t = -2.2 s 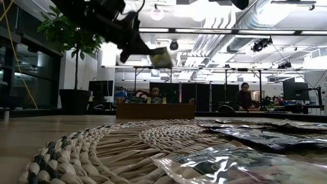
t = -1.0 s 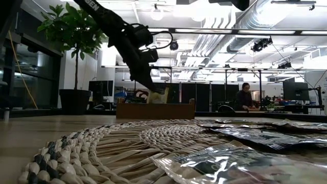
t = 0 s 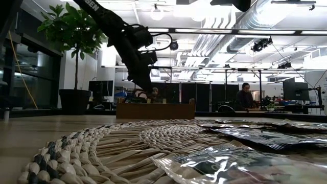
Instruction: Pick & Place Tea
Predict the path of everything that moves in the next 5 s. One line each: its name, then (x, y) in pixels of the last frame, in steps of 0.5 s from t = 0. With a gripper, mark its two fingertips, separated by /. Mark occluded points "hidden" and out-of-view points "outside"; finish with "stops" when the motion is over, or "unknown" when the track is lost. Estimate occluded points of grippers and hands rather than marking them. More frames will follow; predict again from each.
robot's left gripper: (151, 92)/(153, 91) (163, 85)/(165, 82) (184, 71)/(185, 65) (195, 84)/(198, 76) (197, 83)/(200, 74) (198, 83)/(200, 74) (197, 83)/(200, 75) (197, 86)/(201, 78) (203, 103)/(208, 93) (205, 102)/(212, 93) (207, 108)/(215, 98)
robot's right gripper: outside/(210, 4) (226, 12)/(228, 23) (237, 51)/(237, 51) (249, 76)/(249, 76) (252, 111)/(252, 111) (252, 117)/(252, 117) (249, 117)/(249, 118) (255, 129)/(255, 129) (255, 129)/(255, 129) (252, 129)/(252, 129) (250, 128)/(250, 128)

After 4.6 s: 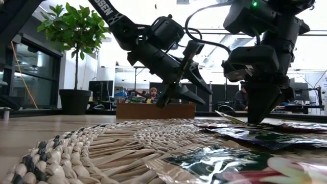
yellow tea packet: (238, 121) (237, 121) (230, 121) (227, 121) (224, 121) (221, 121) (219, 121) (217, 121) stops
yellow tea packet: (302, 125) (301, 125) (297, 124) (297, 124) (295, 124) (293, 124) (290, 124) stops
round woven placemat: (192, 145) (190, 145) (186, 145) (186, 145) (185, 145) (184, 145) (182, 145) stops
cinnamon apple tea packet: (246, 168) (244, 168) (240, 168) (241, 168) (240, 168) (239, 168) (238, 168) stops
dark purple tea packet: (268, 137) (266, 137) (263, 137) (263, 137) (262, 137) (261, 137) (259, 137) stops
dark red tea packet: (228, 126) (226, 126) (223, 126) (223, 126) (222, 126) (221, 126) (219, 126) stops
dark orange tea packet: (294, 128) (292, 128) (288, 127) (287, 127) (286, 127) (284, 127) (282, 127) stops
robot's left gripper: (205, 103)/(212, 93) (206, 108)/(215, 97) (205, 110)/(217, 96) (199, 116)/(212, 103) (195, 120)/(208, 108) (194, 121)/(207, 109) (194, 122)/(207, 109) (192, 122)/(205, 108) (196, 120)/(209, 106) (198, 118)/(207, 108) (202, 113)/(202, 113)
robot's right gripper: (252, 129)/(252, 129) (249, 128)/(249, 128) (243, 126)/(243, 126) (238, 124)/(238, 124) (237, 123)/(237, 123) (234, 128)/(234, 128) stops

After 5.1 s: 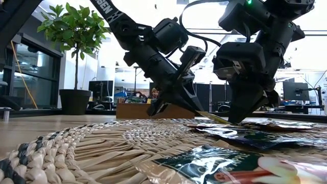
yellow tea packet: (217, 119) (216, 120) (202, 89) (171, 91) (161, 93) (159, 95) hidden hidden hidden hidden hidden
robot's left gripper: (202, 113)/(202, 113) (201, 114)/(201, 114) (195, 79)/(195, 79) (168, 77)/(168, 77) (157, 83)/(157, 83) (157, 87)/(157, 87) (156, 87)/(157, 87) (158, 85)/(162, 81) (191, 70)/(197, 61) (225, 86)/(234, 74) (242, 95)/(253, 83)
robot's right gripper: (233, 128)/(233, 128) (227, 82)/(227, 82) (239, 50)/(239, 50) (238, 49)/(238, 49) (237, 49)/(237, 49) (232, 48)/(232, 48) (232, 48)/(232, 48) (250, 61)/(250, 61) (291, 85)/(291, 85) (299, 100)/(299, 100) (305, 125)/(305, 125)

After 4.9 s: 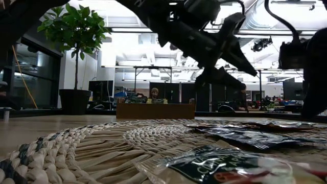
yellow tea packet: (288, 124) (285, 121) (285, 121) (279, 121) (276, 120) (274, 120) (274, 119) (276, 118) (264, 110) (234, 95) (208, 80)
round woven placemat: (180, 145) (180, 145) (180, 145) (175, 145) (173, 145) stops
cinnamon apple tea packet: (236, 168) (236, 168) (235, 168) (231, 168) (230, 168) (231, 168) (229, 168) (225, 168) stops
dark purple tea packet: (258, 137) (258, 137) (257, 137) (252, 137) (250, 137) (248, 137) (246, 136) stops
dark red tea packet: (218, 126) (218, 126) (217, 126) (213, 126) (210, 126) (209, 126) stops
dark orange tea packet: (279, 127) (279, 127) (279, 127) (273, 127) (270, 127) (268, 126) stops
robot's left gripper: (245, 89)/(256, 76) (241, 106)/(253, 93) (249, 117)/(262, 104) (253, 114)/(267, 100) (250, 117)/(265, 104) (248, 120)/(261, 108) (254, 114)/(255, 113) (251, 116)/(251, 116) (252, 93)/(252, 93) (225, 72)/(225, 72) (203, 70)/(203, 70)
robot's right gripper: (304, 120)/(304, 120) (310, 135)/(310, 135) (309, 135)/(309, 135) (303, 133)/(303, 133) (288, 129)/(288, 129) (287, 128)/(287, 128) (287, 128)/(287, 128) (282, 92)/(282, 92) (263, 34)/(263, 34) (258, 15)/(258, 15) (262, 7)/(262, 7)

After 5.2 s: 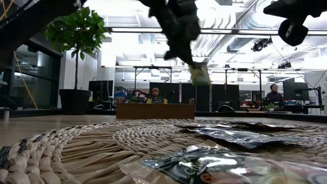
yellow tea packet: (200, 74) (203, 70) (206, 67) (201, 66) (164, 79) (155, 86) (155, 91) (155, 97) (156, 103) stops
robot's left gripper: (194, 64)/(194, 64) (190, 38)/(190, 38) (217, 43)/(217, 43) (188, 61)/(188, 61) (157, 73)/(157, 73) (147, 80)/(147, 80) (149, 86)/(149, 86) (149, 92)/(149, 92) (148, 94)/(148, 93) (147, 92)/(147, 91) (157, 82)/(160, 78)
robot's right gripper: (264, 10)/(264, 10) (270, 15)/(270, 15) (271, 12)/(271, 12) (269, 14)/(269, 14) (264, 18)/(264, 18) (259, 26)/(259, 26) (257, 32)/(257, 32) (252, 37)/(252, 37) (250, 41)/(250, 41) (248, 48)/(248, 48) (248, 54)/(248, 54)

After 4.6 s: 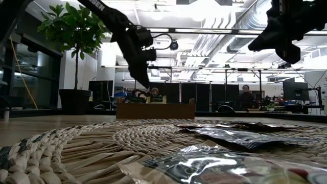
robot's left gripper: (148, 88)/(149, 87) (161, 81)/(164, 77) (173, 72)/(179, 63) (163, 84)/(171, 75) (172, 83)/(173, 80) (170, 82)/(170, 82) (169, 108)/(169, 108) (178, 98)/(178, 98) (190, 88)/(190, 88) (191, 89)/(191, 89) (186, 139)/(186, 139)
robot's right gripper: (248, 48)/(248, 48) (244, 53)/(244, 53) (250, 60)/(250, 60) (260, 76)/(260, 76) (256, 61)/(256, 61) (253, 57)/(253, 57) (247, 76)/(247, 76) (257, 100)/(257, 100) (265, 104)/(266, 104) (253, 99)/(264, 109) (254, 99)/(268, 111)

